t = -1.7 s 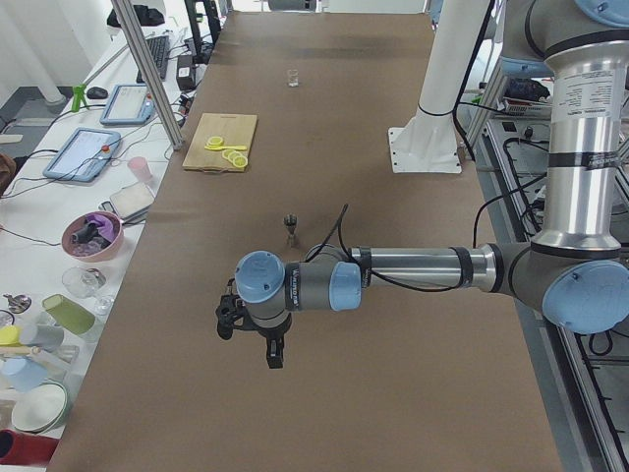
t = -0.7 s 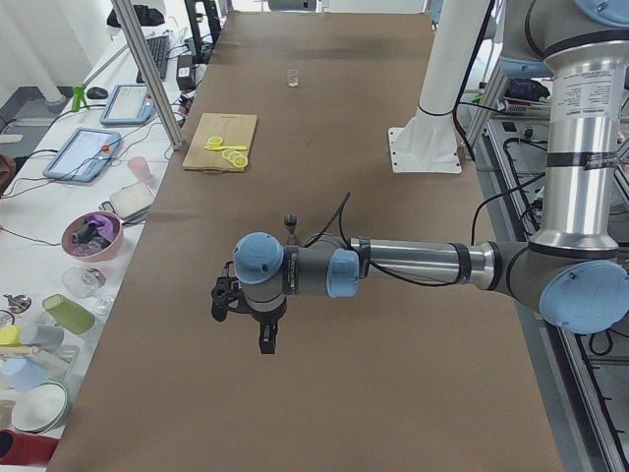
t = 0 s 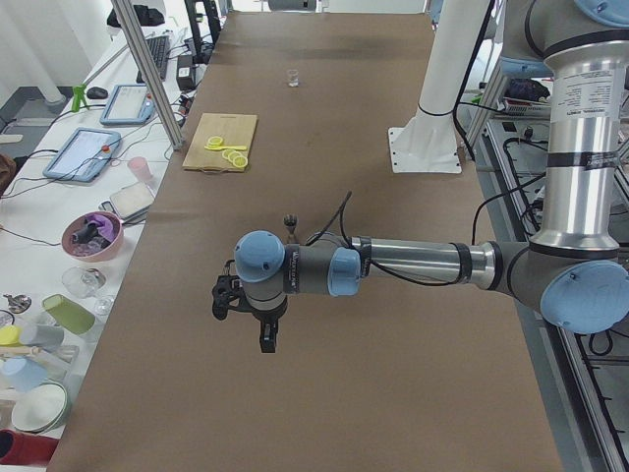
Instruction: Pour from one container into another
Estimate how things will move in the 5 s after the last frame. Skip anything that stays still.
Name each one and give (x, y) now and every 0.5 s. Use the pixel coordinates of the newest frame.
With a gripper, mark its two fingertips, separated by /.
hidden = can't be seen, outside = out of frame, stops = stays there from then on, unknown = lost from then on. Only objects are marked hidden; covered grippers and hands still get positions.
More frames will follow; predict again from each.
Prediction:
robot's left gripper: (272, 344)/(275, 308) (272, 344)/(275, 308) (270, 342)/(274, 306) (270, 341)/(274, 305) (271, 336)/(274, 299) (275, 317)/(273, 282) (290, 293)/(286, 260) (306, 245)/(298, 217) (313, 213)/(305, 188) (317, 220)/(310, 194) (324, 232)/(320, 207)
robot's right gripper: (306, 10)/(307, 3) (305, 9)/(306, 2) (306, 9)/(303, 1) (304, 10)/(299, 3) (302, 13)/(295, 7) (302, 16)/(293, 10) (301, 22)/(292, 15) (301, 32)/(294, 26) (305, 47)/(297, 41) (313, 56)/(302, 51) (313, 62)/(299, 57)

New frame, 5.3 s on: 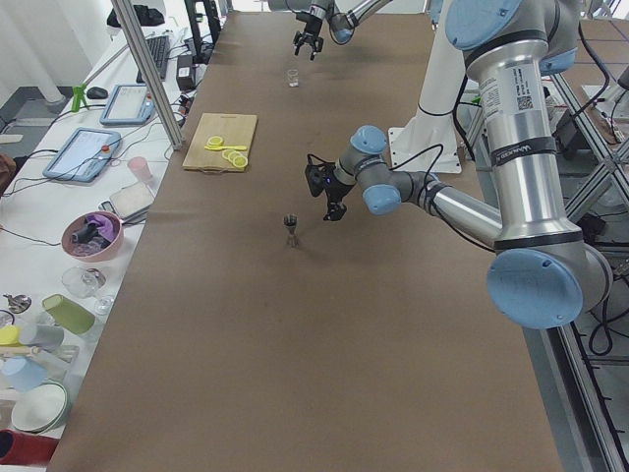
robot's left gripper: (325, 219)/(318, 195) (331, 211)/(326, 188) (330, 225)/(326, 202) (324, 237)/(321, 214) (321, 239)/(319, 216) (318, 241)/(316, 218) (314, 241)/(312, 218) (307, 244)/(304, 222) (302, 241)/(300, 219) (299, 239)/(296, 217) (296, 242)/(293, 220)
robot's right gripper: (311, 64)/(297, 59) (310, 64)/(295, 60) (311, 64)/(296, 61) (303, 66)/(288, 61) (298, 66)/(284, 61) (300, 70)/(286, 65) (301, 75)/(287, 70) (299, 79)/(286, 74) (300, 83)/(286, 77) stops

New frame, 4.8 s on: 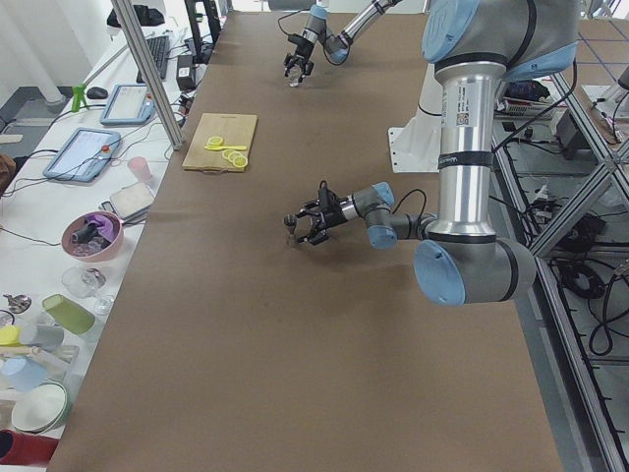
steel jigger: (291, 230) (291, 230) (291, 230) (291, 230) (291, 230) (291, 230) (291, 230) (290, 226) (290, 220) (286, 195) (282, 169)
small clear glass cup: (293, 78) (293, 78) (293, 78) (293, 78) (293, 78) (292, 76) (291, 73) (288, 67) (285, 62) (285, 58) (284, 55)
robot's left gripper: (297, 241)/(294, 219) (293, 244)/(291, 222) (291, 244)/(289, 223) (289, 243)/(287, 224) (285, 238)/(284, 227) (285, 238)/(284, 227) (285, 238)/(284, 228) (283, 233)/(283, 228) (284, 227)/(284, 222) (287, 206)/(288, 202) (278, 176)/(280, 173)
robot's right gripper: (300, 86)/(287, 80) (299, 86)/(288, 81) (299, 86)/(288, 81) (298, 86)/(288, 81) (297, 86)/(288, 83) (296, 85)/(288, 82) (293, 81)/(286, 78) (289, 76)/(281, 73) (288, 71)/(279, 69) (287, 68)/(278, 66) (287, 65)/(278, 63)

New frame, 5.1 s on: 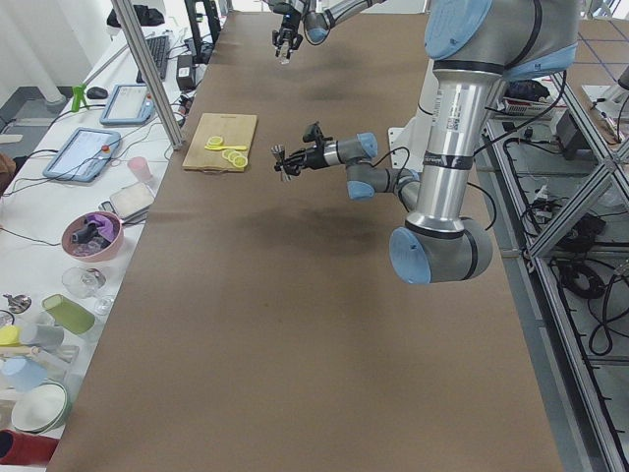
steel jigger: (281, 163) (276, 142) (274, 132) (273, 129) (273, 126) (272, 124) (273, 123) (273, 123) (280, 117) (288, 111) (296, 105)
small clear glass cup: (284, 54) (289, 51) (291, 49) (290, 46) (289, 44) (289, 42) stops
robot's left gripper: (275, 169)/(277, 165) (268, 143)/(271, 140) (268, 136)/(271, 134) (267, 136)/(271, 133) (267, 132)/(271, 130) (261, 126)/(265, 124) (265, 131)/(268, 129) (267, 128)/(270, 126) (278, 118)/(282, 116) (288, 114)/(292, 112) (291, 107)/(296, 106)
robot's right gripper: (287, 63)/(278, 61) (292, 60)/(282, 59) (297, 58)/(287, 57) (295, 55)/(285, 53) (294, 52)/(284, 50) (293, 52)/(283, 50) (293, 53)/(283, 51) (292, 52)/(282, 50) stops

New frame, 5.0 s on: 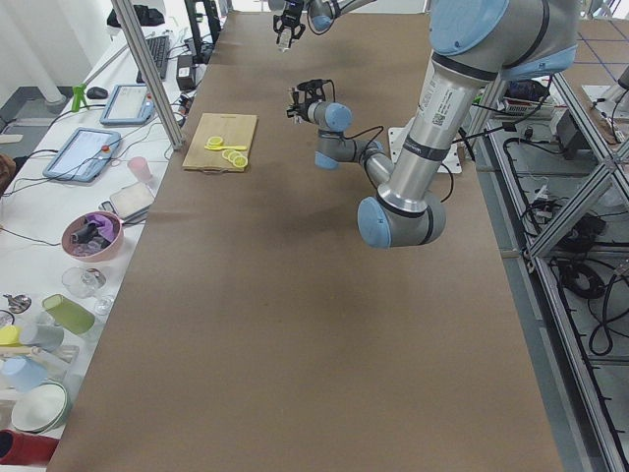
small clear glass cup: (284, 40) (285, 41) (292, 46) (303, 55) (306, 58) (308, 59) (310, 61) (309, 63) (307, 64) stops
robot's left gripper: (291, 108)/(295, 107) (299, 99)/(304, 99) (302, 98)/(306, 98) (302, 100)/(307, 100) (302, 103)/(307, 102) stops
robot's right gripper: (288, 52)/(278, 49) (288, 52)/(277, 49) (293, 56)/(282, 52) (306, 67)/(295, 64) (313, 73)/(301, 70) (315, 74)/(304, 72) (314, 74)/(302, 73) (312, 75)/(300, 73) (310, 77)/(298, 75) (311, 81)/(299, 79) (311, 82)/(299, 80)

